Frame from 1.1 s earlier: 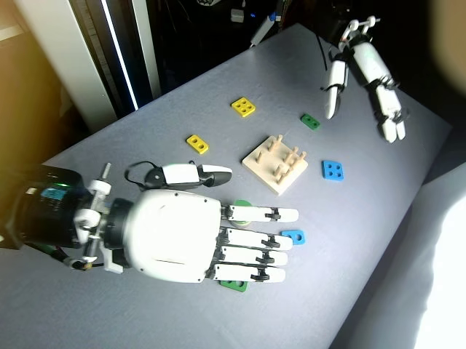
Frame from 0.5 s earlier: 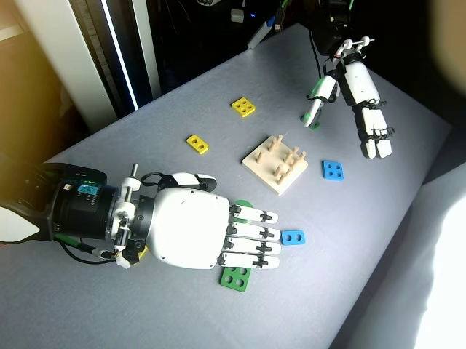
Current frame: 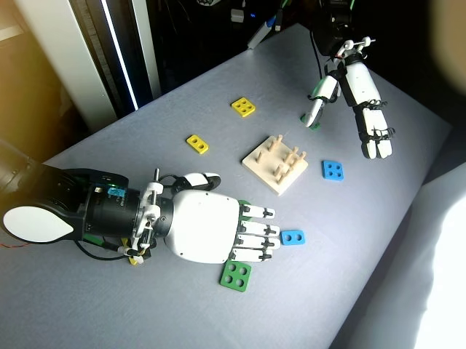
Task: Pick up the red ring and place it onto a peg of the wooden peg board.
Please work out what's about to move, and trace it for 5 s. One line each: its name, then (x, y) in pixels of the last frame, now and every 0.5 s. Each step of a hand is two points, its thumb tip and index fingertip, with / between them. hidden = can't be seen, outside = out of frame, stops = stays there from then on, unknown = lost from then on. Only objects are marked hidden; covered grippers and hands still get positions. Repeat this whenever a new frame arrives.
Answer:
green round disc: (242, 211) (242, 211) (242, 211) (242, 210) (240, 209) (240, 206) (249, 184) (260, 157) hidden hidden hidden
left robot hand: (219, 180)/(275, 214) (220, 192)/(272, 225) (222, 193)/(269, 224) (225, 196)/(267, 223) (227, 201)/(263, 224) (230, 202)/(261, 221) (239, 180)/(272, 197) (249, 155)/(284, 164) (255, 144)/(289, 147) (261, 142)/(292, 141) (261, 144)/(291, 142)

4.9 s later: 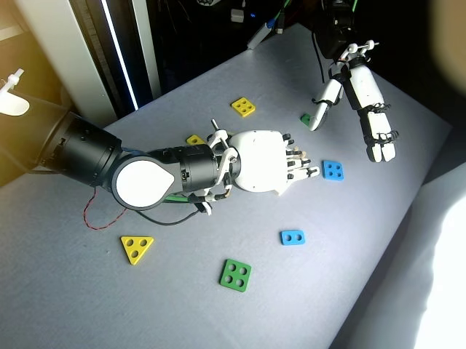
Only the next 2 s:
left robot hand: (261, 144)/(291, 142) (261, 144)/(291, 142) (253, 139)/(298, 141) (246, 133)/(306, 139) (238, 128)/(314, 138)

